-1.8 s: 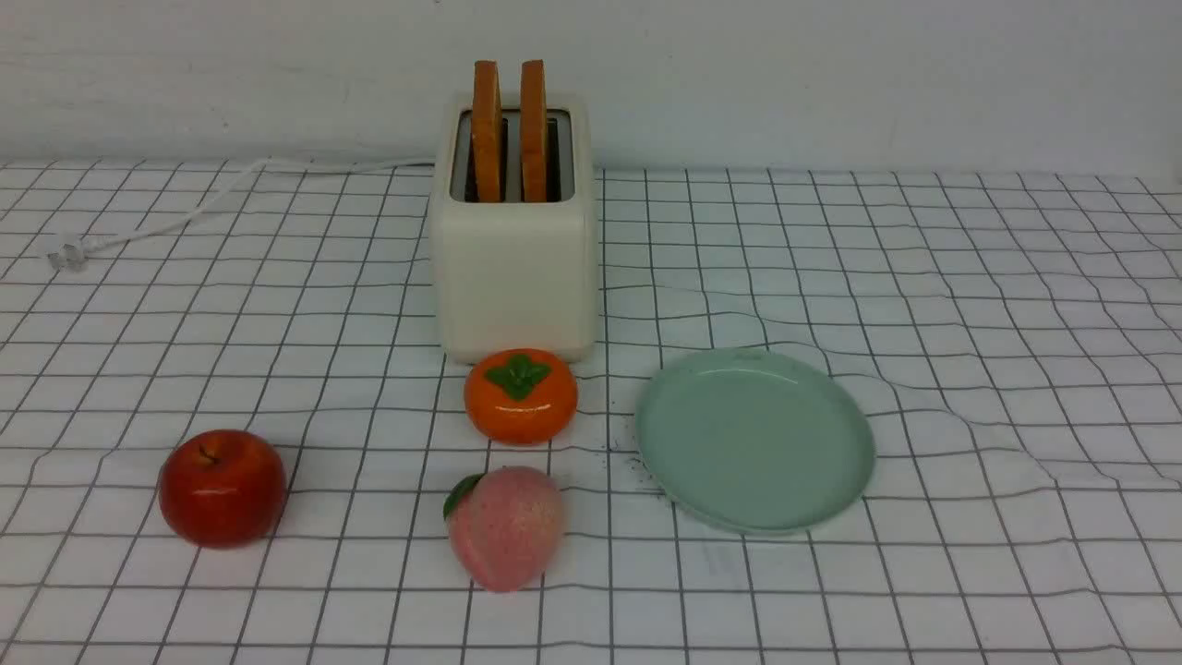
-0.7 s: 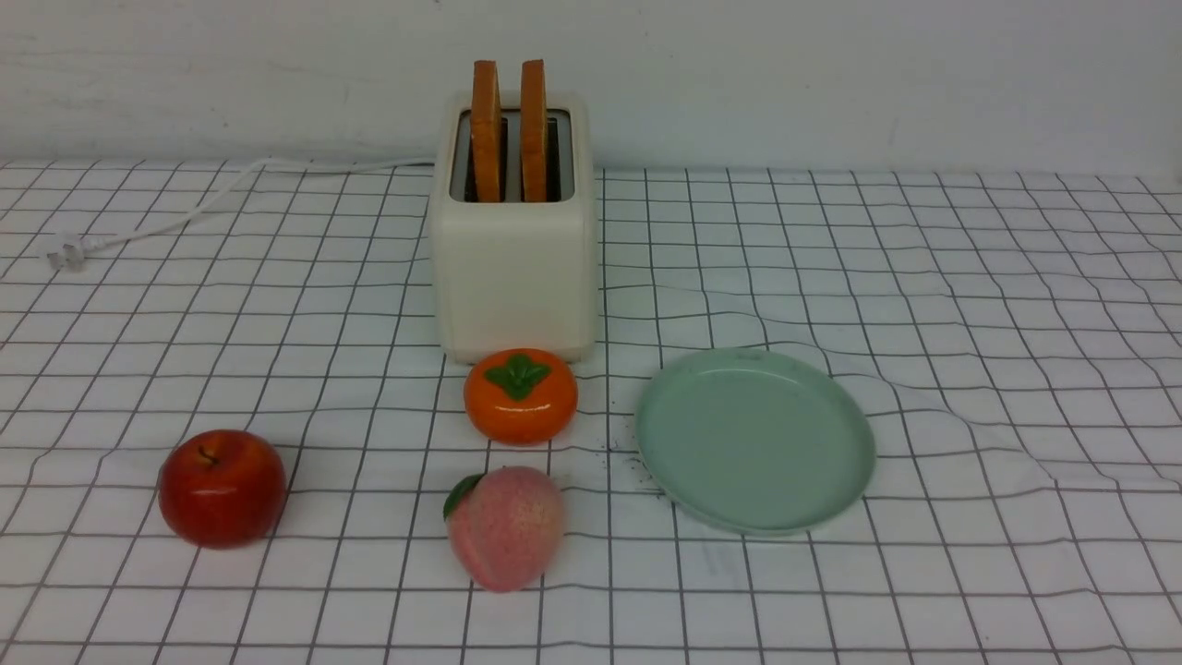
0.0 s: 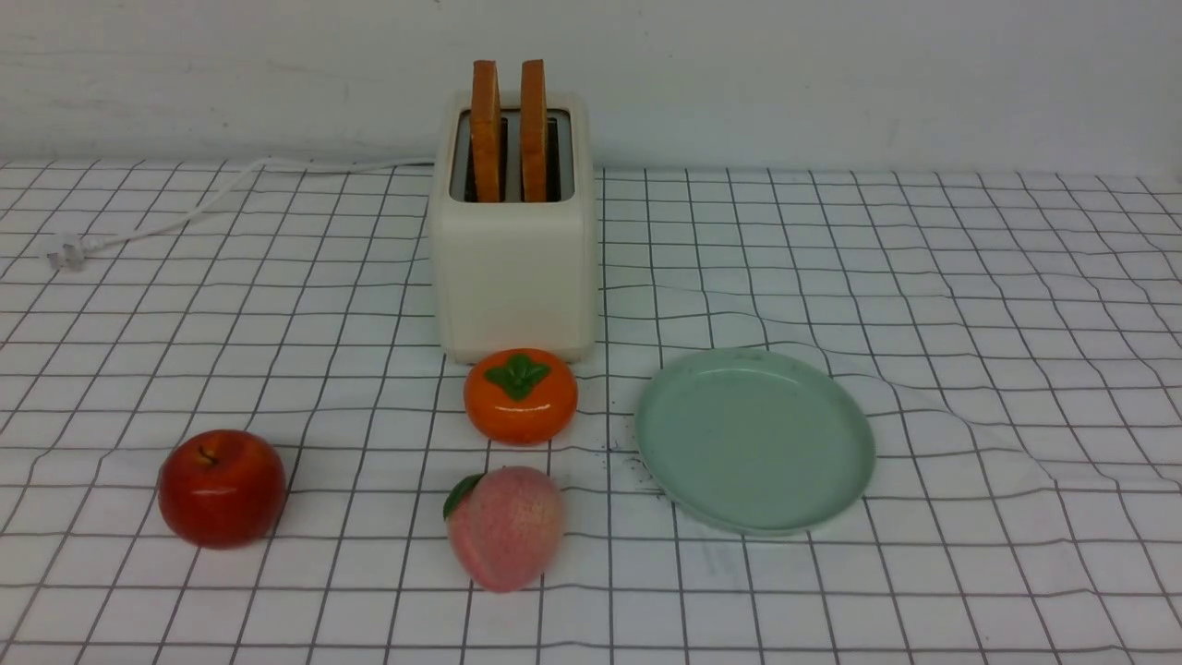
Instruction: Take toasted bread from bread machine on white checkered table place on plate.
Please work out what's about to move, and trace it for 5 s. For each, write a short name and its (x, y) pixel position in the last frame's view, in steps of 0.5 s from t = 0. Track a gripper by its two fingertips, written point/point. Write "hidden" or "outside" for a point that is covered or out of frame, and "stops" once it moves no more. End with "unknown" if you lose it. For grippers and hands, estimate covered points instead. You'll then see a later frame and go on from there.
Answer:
slice of toast: (486, 139) (486, 139) (486, 139) (486, 139) (486, 139) (486, 139) (486, 139) (476, 101) (467, 63) (575, 132) (718, 295)
robot's left gripper: outside outside/(40, 641) outside (19, 196)/(19, 196) (441, 141)/(441, 141) (454, 133)/(510, 124) (456, 137)/(512, 133) (470, 125)/(508, 121) (461, 34)/(474, 33) (524, 34)/(539, 31) (776, 343)/(789, 344)
robot's right gripper: outside outside outside outside outside (1180, 394)/outside (1173, 304)/(1178, 302) outside outside outside outside

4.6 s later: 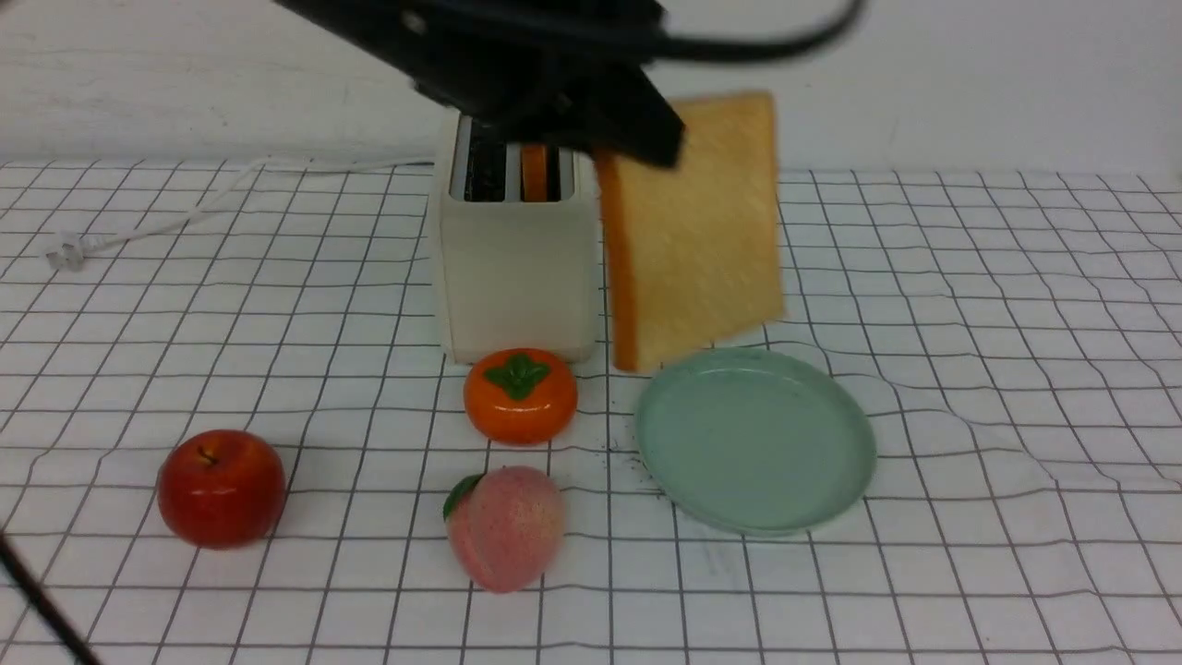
slice of toast: (691, 231) (725, 311) (758, 391) (767, 426) (759, 430) (751, 434) stops
slice of toast: (534, 139) (534, 139) (534, 139) (534, 139) (534, 139) (534, 139) (533, 136) (533, 131) (532, 126) (655, 54) (790, 232)
robot's left gripper: (658, 152)/(672, 150) (776, 347)/(789, 348) (772, 367)/(794, 366) (706, 247)/(789, 272) (603, 61)/(603, 61) (226, 210)/(226, 210) (37, 242)/(37, 242) (38, 222)/(38, 222) (38, 223)/(38, 223) (38, 230)/(38, 230) (65, 310)/(65, 310)
robot's right gripper: outside outside outside outside outside (903, 325)/(906, 325) (563, 147)/(590, 142) (487, 130)/(562, 120) (528, 131)/(544, 129) outside (919, 141)/(933, 137)

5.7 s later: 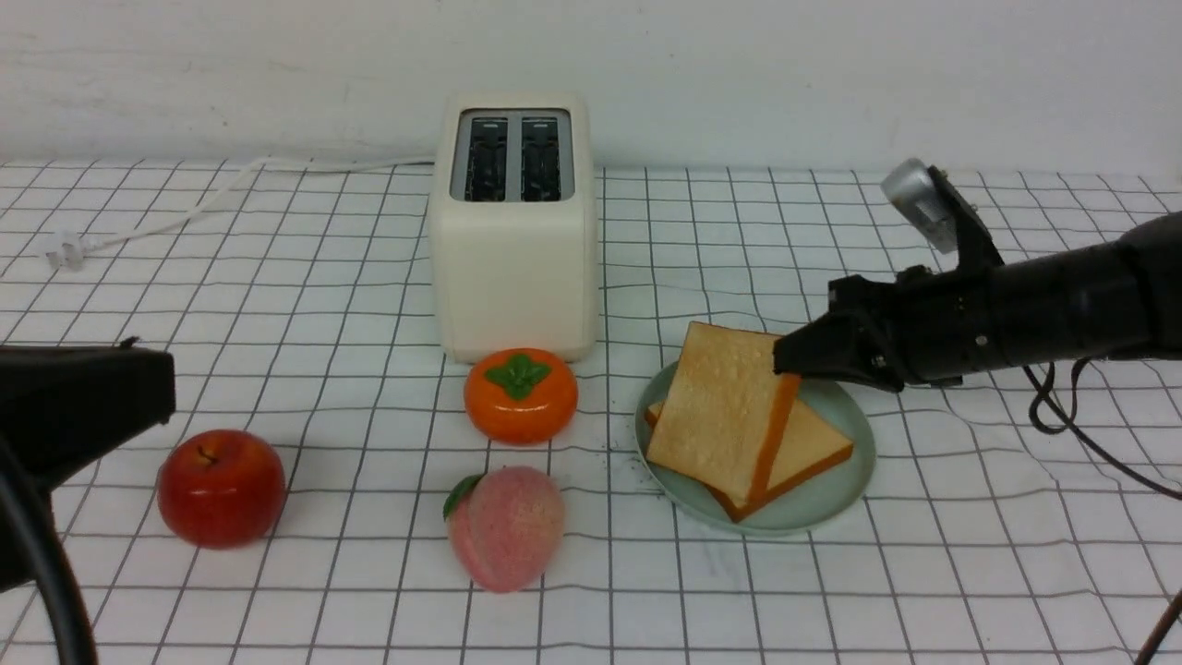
robot's left gripper: (165, 378)/(165, 378) (165, 380)/(165, 380) (106, 380)/(106, 380) (111, 589)/(111, 589) (143, 645)/(143, 645) (143, 651)/(143, 651) (144, 653)/(144, 653) (142, 652)/(143, 652) (86, 619)/(86, 619) outside outside
robot's right gripper: (772, 355)/(779, 359) (833, 333)/(880, 355) (1122, 297)/(1126, 297) outside outside outside outside stops

